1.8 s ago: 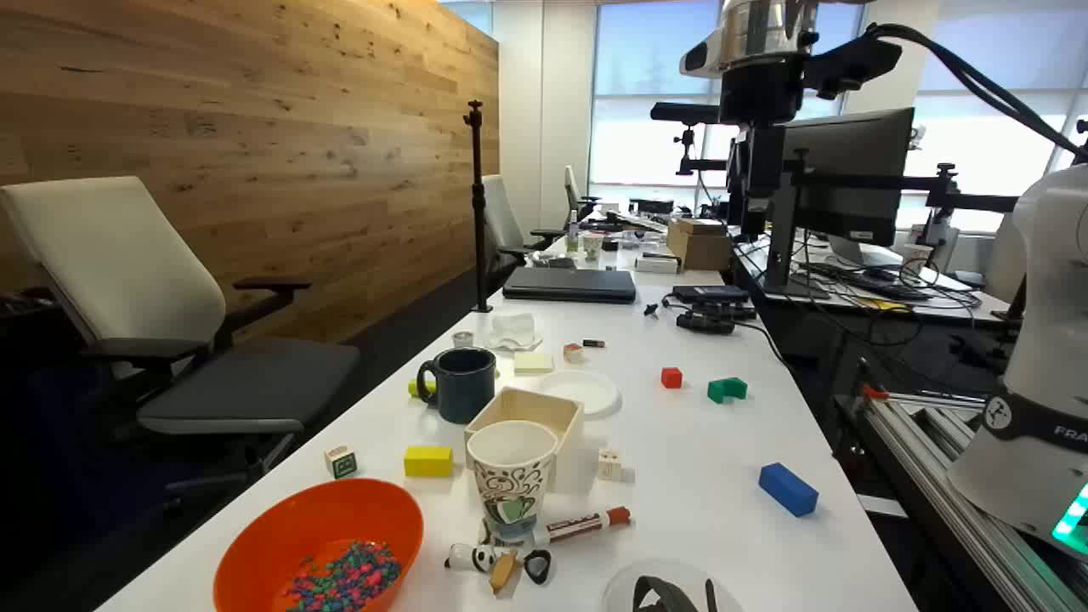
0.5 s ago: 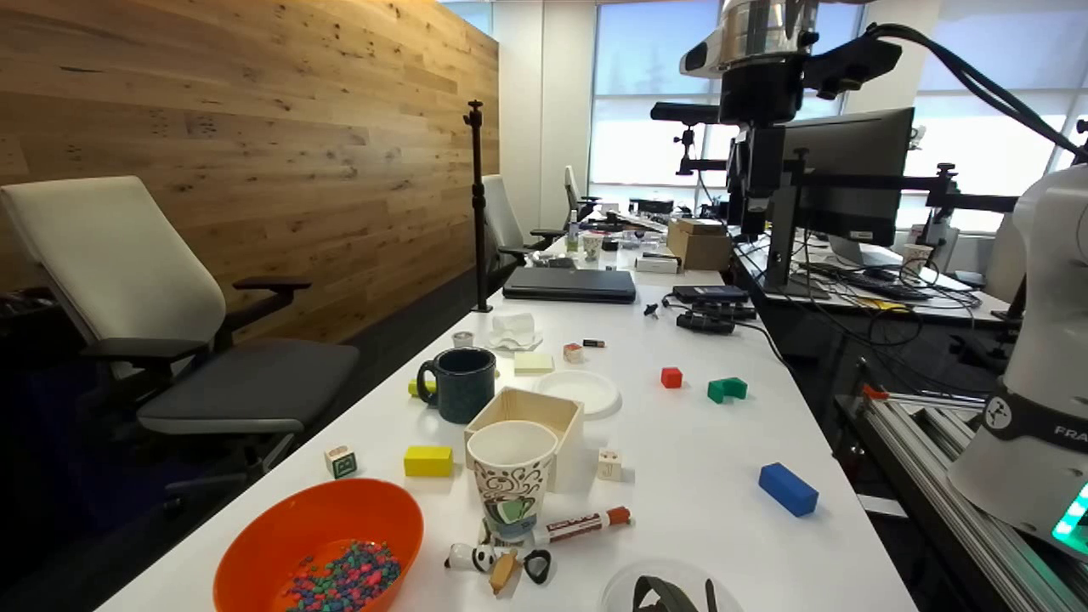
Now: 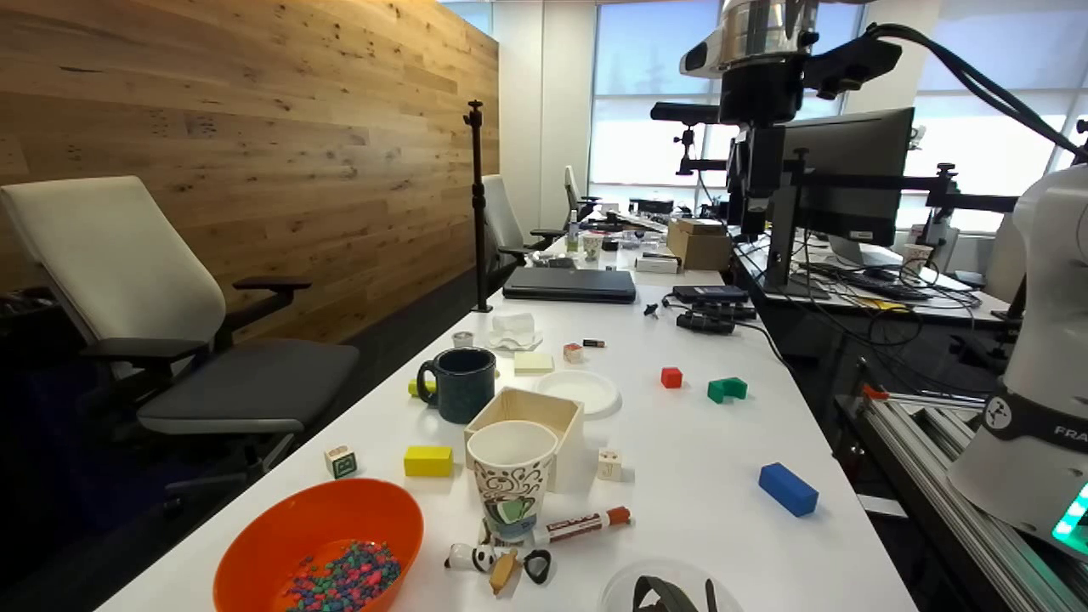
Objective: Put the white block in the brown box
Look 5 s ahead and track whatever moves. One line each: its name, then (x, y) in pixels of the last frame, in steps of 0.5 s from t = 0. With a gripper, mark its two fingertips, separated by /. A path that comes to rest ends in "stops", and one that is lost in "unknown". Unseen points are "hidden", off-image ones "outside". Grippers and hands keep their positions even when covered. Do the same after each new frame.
gripper: (735, 224)/(748, 234) (735, 224)/(748, 234) (735, 224)/(748, 234) (735, 224)/(748, 234) (735, 224)/(748, 235) (728, 227)/(740, 238) (704, 225)/(713, 238) (685, 223)/(691, 237) (665, 222)/(670, 236) (646, 226)/(649, 241) (623, 231)/(620, 248)

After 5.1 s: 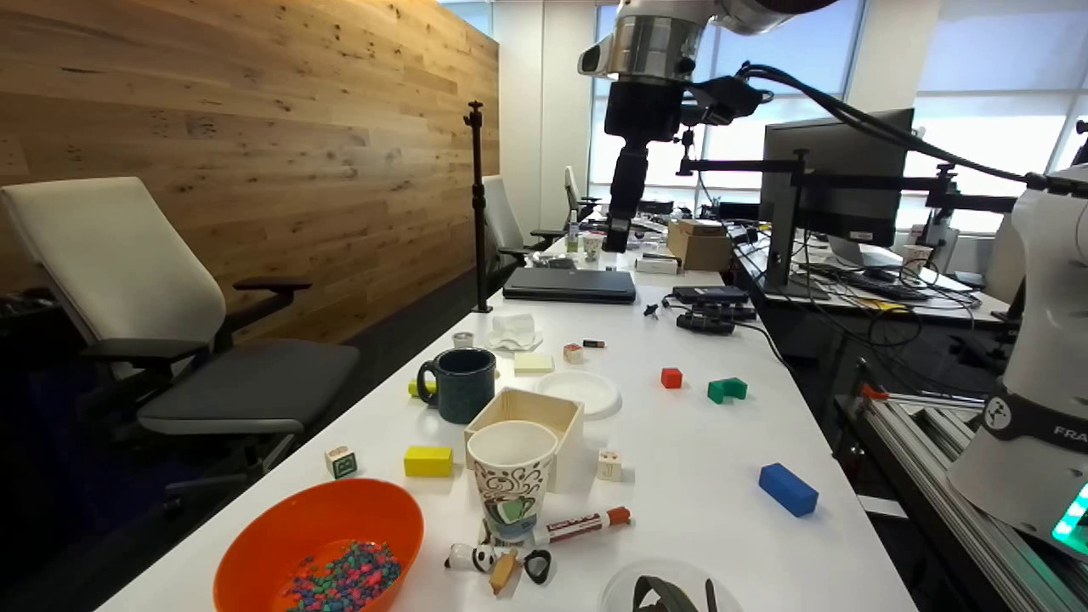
gripper: (618, 233)/(614, 250) (613, 234)/(603, 251) (615, 239)/(603, 258) (619, 253)/(609, 273) (636, 289)/(631, 314) (665, 343)/(668, 378) (700, 372)/(707, 410) (691, 362)/(690, 395) (684, 363)/(682, 395) (673, 374)/(669, 407) (659, 383)/(652, 416)

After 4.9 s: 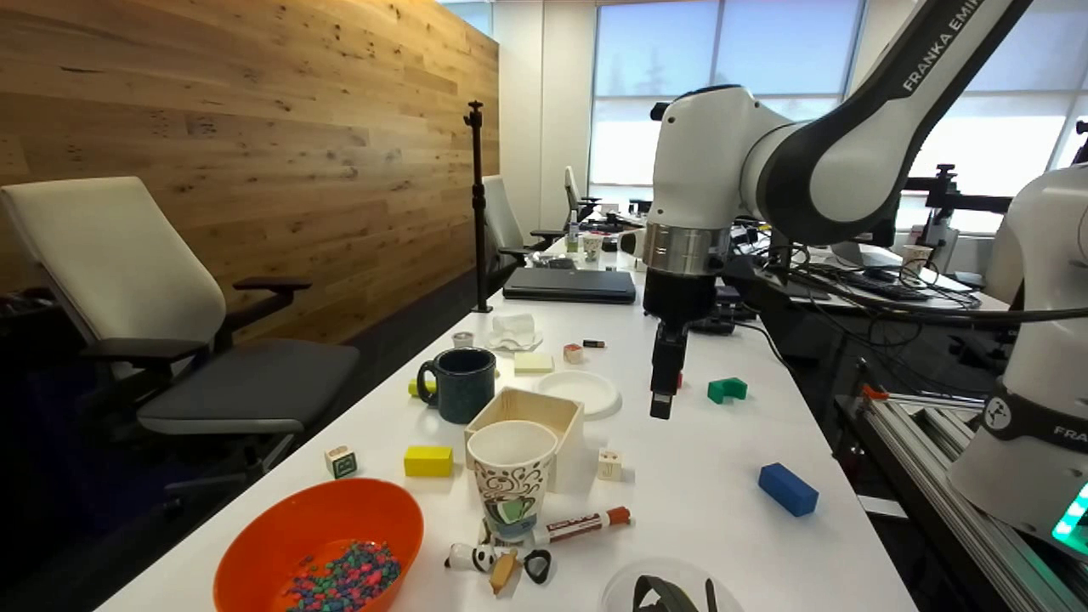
gripper: (664, 381)/(658, 415) (642, 388)/(633, 421) (626, 394)/(615, 428) (623, 398)/(612, 433) (636, 414)/(629, 452) (638, 426)/(631, 465) (633, 437)/(625, 476) (622, 432)/(613, 470) (621, 438)/(612, 477) (617, 453)/(611, 478) (609, 454)/(605, 469)

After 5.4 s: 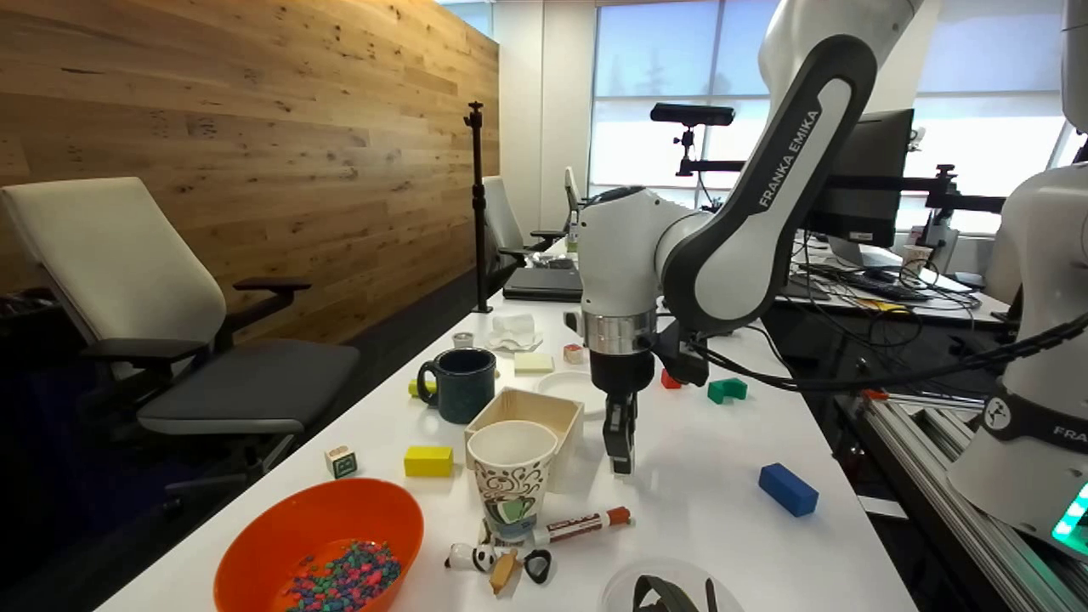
white block: (622, 462) (619, 444) (602, 427) (576, 404) (550, 394) (532, 401) (523, 410) (516, 419) hidden hidden hidden
gripper: (625, 453)/(622, 468) (622, 434)/(619, 449) (606, 418)/(601, 432) (580, 395)/(574, 408) (555, 385)/(547, 396) (535, 394)/(528, 406) (530, 404)/(522, 416) (523, 417)/(516, 429) (533, 426)/(526, 438) (539, 431)/(532, 443) (545, 419)/(530, 448)

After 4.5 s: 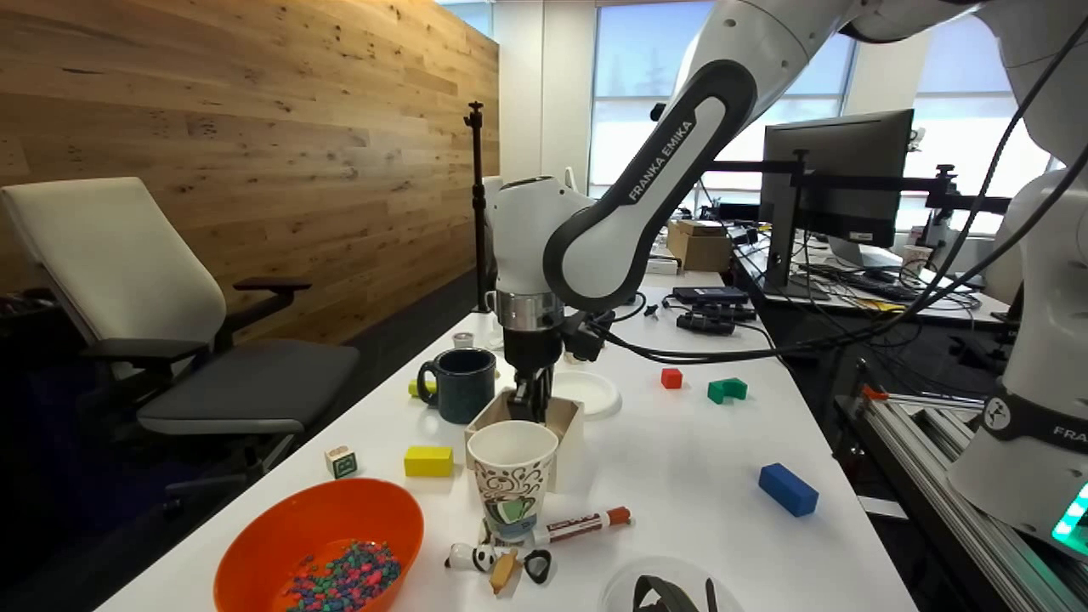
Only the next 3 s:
gripper: (538, 431)/(532, 443) (544, 420)/(530, 448) (545, 404)/(528, 437) (558, 364)/(540, 393) (603, 351)/(590, 379) (673, 341)/(672, 368) (715, 324)/(725, 349)

